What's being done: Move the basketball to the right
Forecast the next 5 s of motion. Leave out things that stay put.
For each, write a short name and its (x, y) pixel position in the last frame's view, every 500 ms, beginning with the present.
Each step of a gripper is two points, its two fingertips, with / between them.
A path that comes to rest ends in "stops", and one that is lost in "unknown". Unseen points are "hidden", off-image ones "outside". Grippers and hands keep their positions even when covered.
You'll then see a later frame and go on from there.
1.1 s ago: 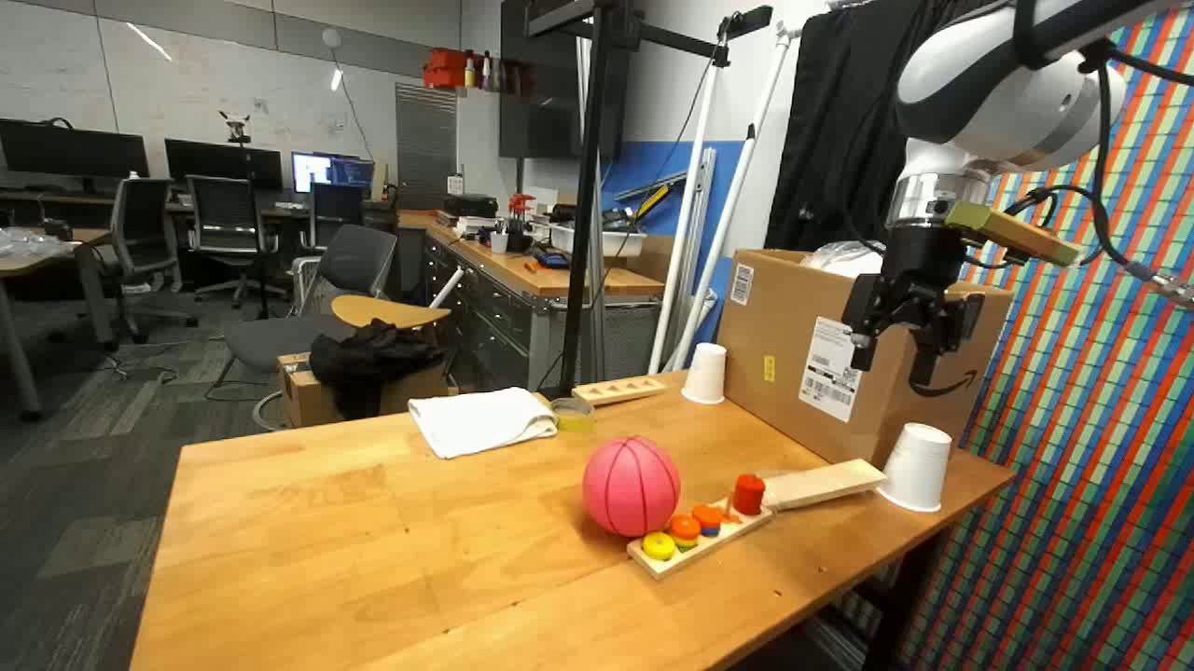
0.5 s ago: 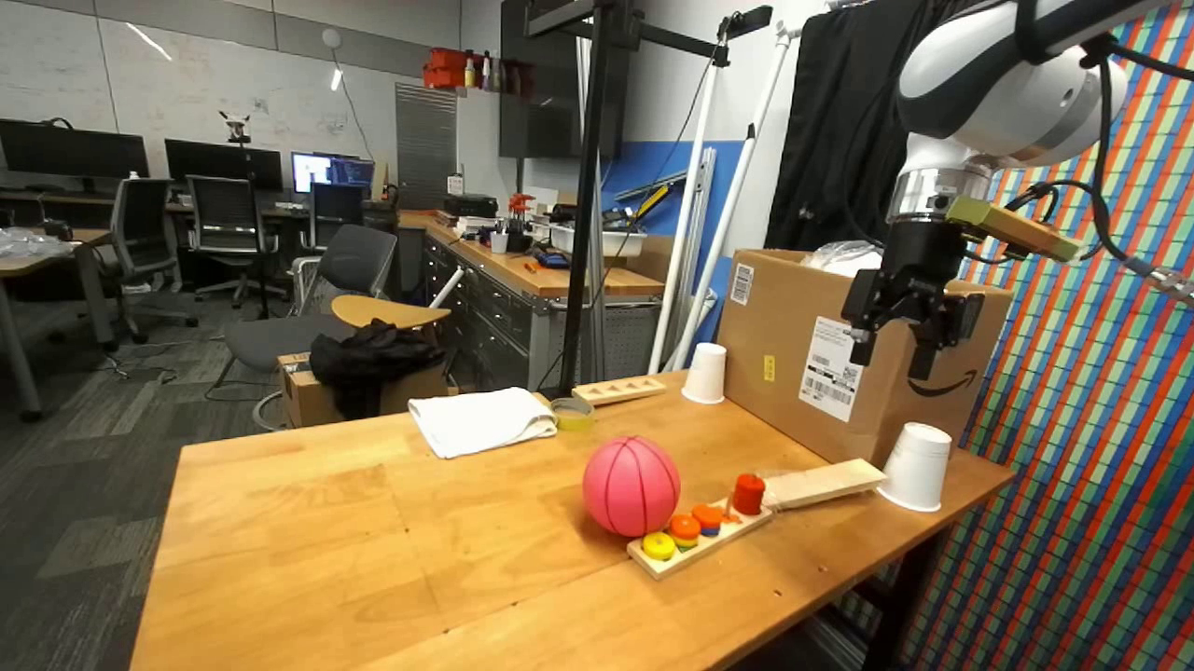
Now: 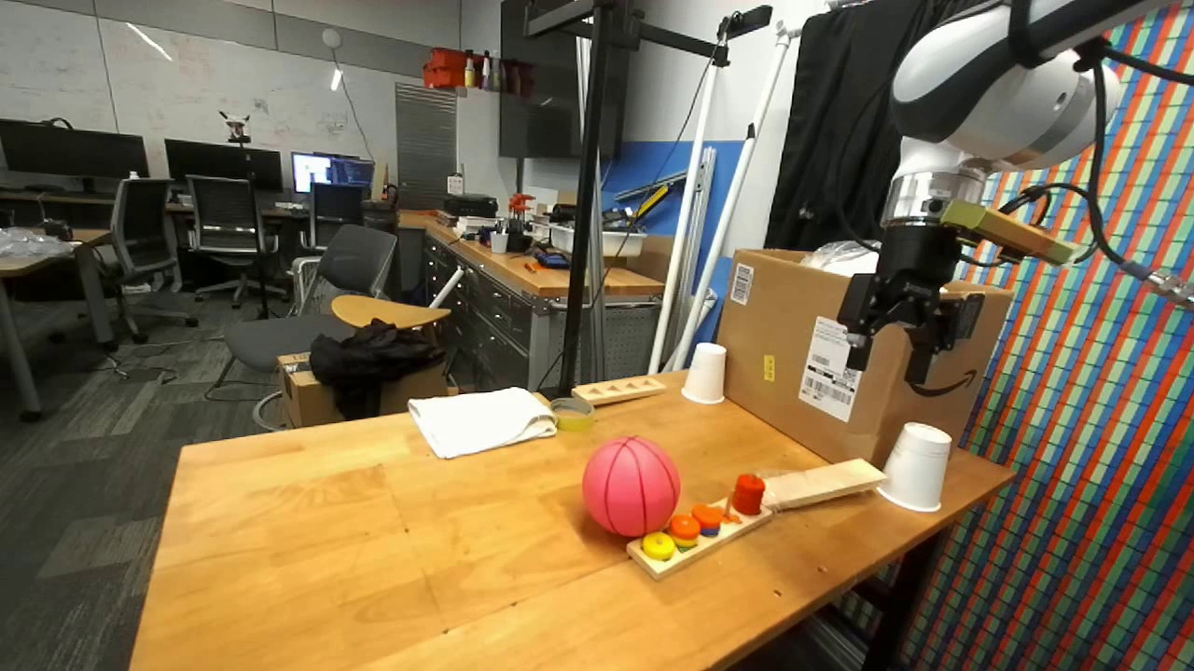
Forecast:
pink basketball: (631, 486) (631, 486) (631, 486) (631, 486) (631, 486) (631, 486) (631, 486) (685, 464) (735, 441) (748, 437) (772, 437)
gripper: (915, 383)/(861, 372) (856, 394)/(789, 380) (799, 432)/(716, 423) (740, 438)/(649, 428) (670, 452)/(585, 438) (632, 514)/(550, 503) (633, 515)/(559, 504) (721, 466)/(657, 459) (843, 386)/(784, 380) (842, 358)/(777, 347) (808, 404)/(735, 391)

